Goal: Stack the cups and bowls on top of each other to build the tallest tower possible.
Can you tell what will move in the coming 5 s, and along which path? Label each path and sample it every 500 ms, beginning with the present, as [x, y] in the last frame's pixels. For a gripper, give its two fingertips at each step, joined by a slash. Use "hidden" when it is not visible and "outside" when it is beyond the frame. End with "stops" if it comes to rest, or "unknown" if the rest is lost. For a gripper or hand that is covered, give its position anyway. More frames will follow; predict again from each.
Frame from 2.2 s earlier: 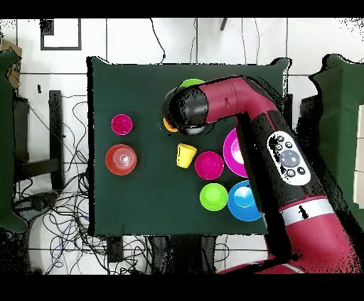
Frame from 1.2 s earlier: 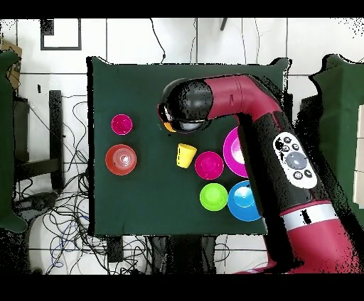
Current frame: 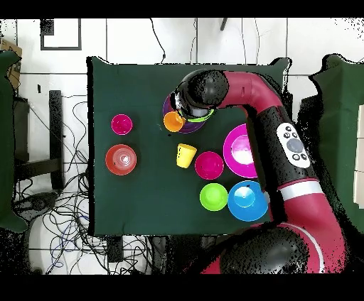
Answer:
large green bowl: [195, 101] [193, 101] [191, 101] [194, 101] [199, 101] [202, 102] [206, 109] [201, 113] [193, 115] [184, 113] [193, 115]
purple bowl: [185, 111] [185, 111] [185, 111] [185, 111] [187, 108] [191, 103] [191, 104] hidden hidden hidden hidden
orange cup: [174, 122] [174, 122] [173, 122] [174, 122] [175, 117] [176, 108] [181, 105] hidden hidden hidden hidden
gripper: [174, 103]/[186, 102] [167, 110]/[178, 108] [166, 112]/[176, 109] [173, 114]/[184, 111] [183, 112]/[186, 111] [188, 110]/[188, 110] [191, 118]/[191, 118] [192, 126]/[192, 126] [172, 127]/[172, 127] [165, 126]/[165, 126] [180, 128]/[180, 128]

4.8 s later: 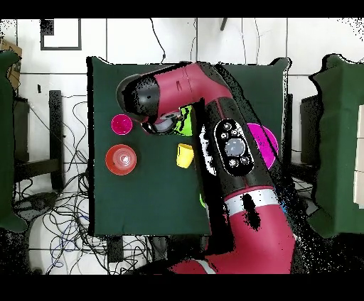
large green bowl: [185, 112] [201, 118] [206, 120] [206, 118] [203, 113] [198, 104] [197, 104] [196, 106] [190, 108] [185, 108] [186, 108]
gripper: [169, 125]/[169, 125] [184, 130]/[184, 130] [189, 133]/[189, 133] [191, 131]/[191, 131] [190, 127]/[190, 127] [187, 115]/[187, 115] [186, 116]/[186, 116] [185, 120]/[185, 120] [178, 122]/[178, 122] [172, 123]/[172, 123] [174, 122]/[174, 122]

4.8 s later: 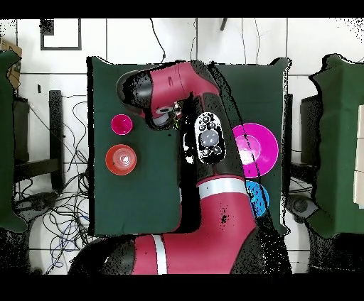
gripper: [173, 123]/[173, 123] [178, 121]/[178, 121] [179, 116]/[179, 116] [178, 116]/[178, 116] [177, 115]/[177, 115] [173, 115]/[173, 115] [164, 116]/[164, 116] [167, 117]/[167, 117] stops

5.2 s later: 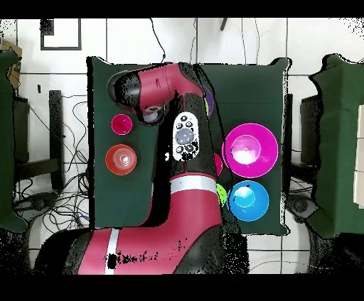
gripper: [163, 118]/[172, 114] [161, 116]/[172, 113] [151, 123]/[162, 120] [128, 126]/[142, 123] [117, 121]/[130, 119] [120, 114]/[133, 113] [120, 111]/[133, 110] [115, 106]/[127, 107] [114, 107]/[126, 108] [116, 108]/[128, 108] [118, 110]/[130, 110]

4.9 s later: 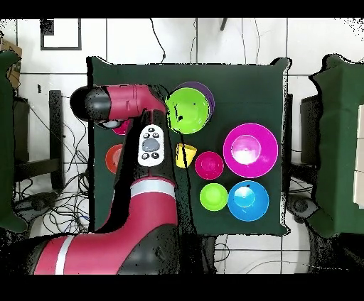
gripper: [118, 109]/[129, 109] [118, 110]/[129, 110] [110, 110]/[121, 111] [95, 115]/[106, 116] [103, 124]/[114, 125] [112, 126]/[123, 128] [116, 132]/[126, 133] [117, 134]/[127, 135] [115, 131]/[125, 132] [106, 116]/[118, 118] [106, 111]/[118, 113]

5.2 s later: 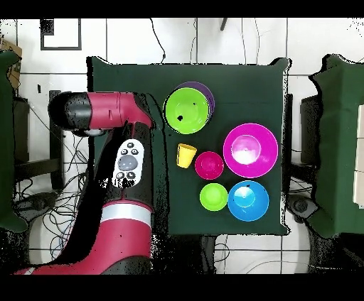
gripper: [107, 113]/[119, 115] [110, 120]/[121, 121] [114, 123]/[125, 124] [117, 123]/[128, 124] [120, 122]/[121, 122] [124, 121]/[124, 121] [126, 117]/[126, 117] [133, 104]/[133, 104] [133, 91]/[133, 91] [134, 89]/[134, 89] [161, 95]/[161, 95]

